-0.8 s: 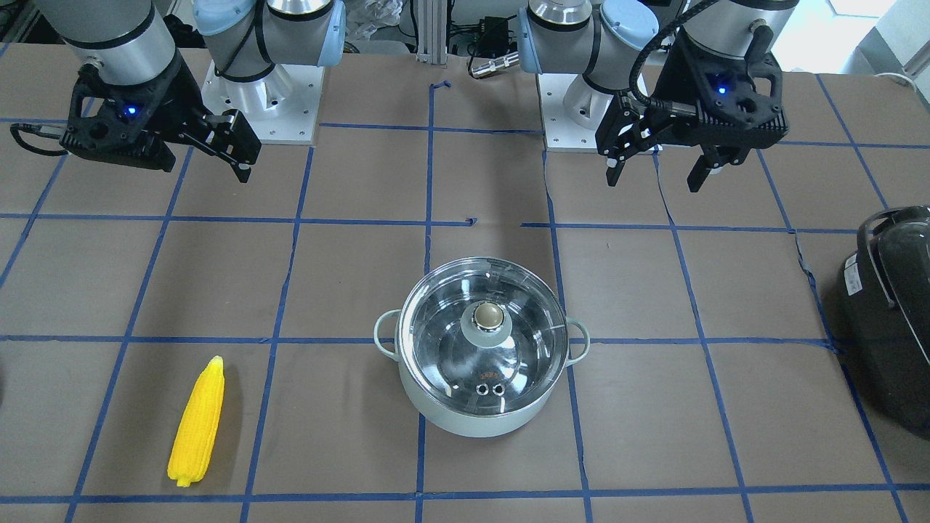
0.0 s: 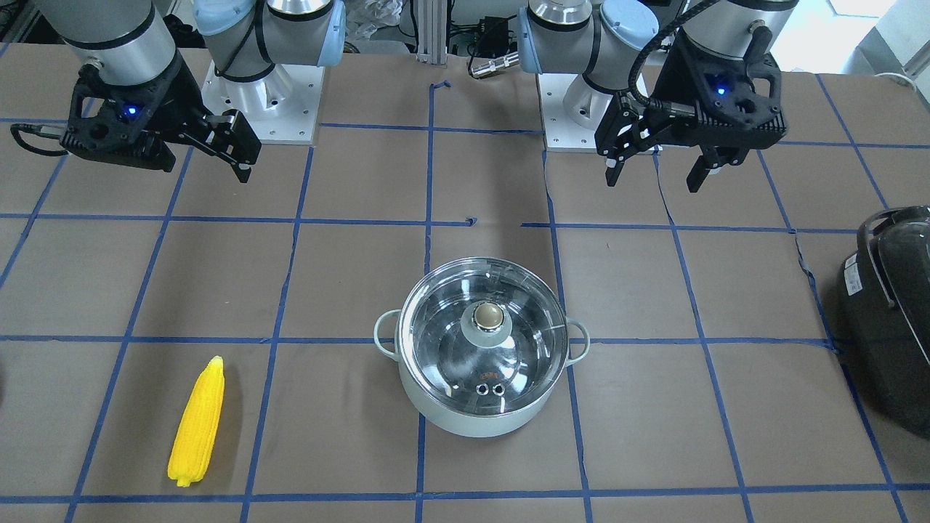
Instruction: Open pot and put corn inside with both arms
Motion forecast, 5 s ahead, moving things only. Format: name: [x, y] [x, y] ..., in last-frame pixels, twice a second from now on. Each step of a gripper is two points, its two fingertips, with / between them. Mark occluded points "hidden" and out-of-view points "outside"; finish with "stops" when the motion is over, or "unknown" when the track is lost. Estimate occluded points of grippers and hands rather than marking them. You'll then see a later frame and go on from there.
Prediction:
glass pot lid: [482, 334] [482, 334] [482, 334] [482, 334] [482, 334] [482, 334] [482, 334] [482, 334] [510, 335] [578, 337] [646, 339]
robot's left gripper: [686, 188]/[612, 182] [687, 191]/[613, 186] [683, 199]/[609, 196] [676, 201]/[603, 198] [597, 262]/[524, 261] [542, 317]/[474, 320] [521, 326]/[457, 328] [515, 327]/[458, 328] [502, 324]/[467, 325] [507, 318]/[473, 319] [610, 312]/[575, 314]
robot's right gripper: [245, 177]/[175, 167] [244, 177]/[174, 167] [244, 177]/[174, 167] [244, 177]/[174, 166] [240, 177]/[169, 166] [237, 177]/[167, 166] [234, 204]/[165, 193] [213, 291]/[144, 282] [217, 372]/[151, 368] [228, 412]/[166, 409] [228, 425]/[179, 423]

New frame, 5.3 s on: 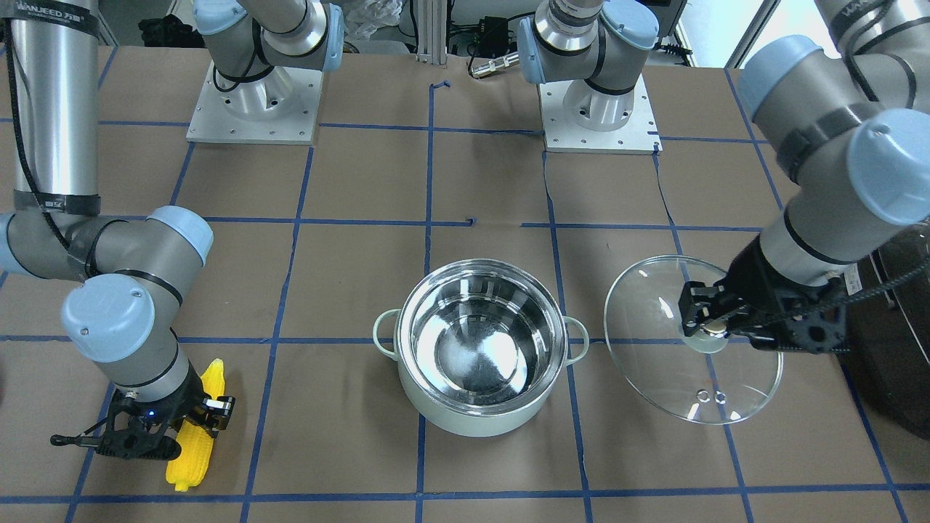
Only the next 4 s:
yellow corn cob: [196, 426] [295, 396] [394, 367] [474, 344] stops
glass pot lid: [693, 340] [700, 341] [707, 343] stops
robot's left gripper: [719, 331]/[685, 330] [760, 351]/[732, 349] [734, 342]/[707, 340] [733, 338]/[706, 338] [757, 327]/[707, 328] [772, 289]/[715, 288] [742, 237]/[675, 238] [670, 195]/[598, 198] [673, 197]/[599, 196]
robot's right gripper: [212, 431]/[185, 429] [219, 415]/[189, 412] [388, 354]/[361, 353] [480, 331]/[457, 334] [492, 322]/[444, 328] [453, 320]/[386, 325] [313, 286]/[235, 279] [213, 214]/[132, 209] [212, 182]/[132, 177]

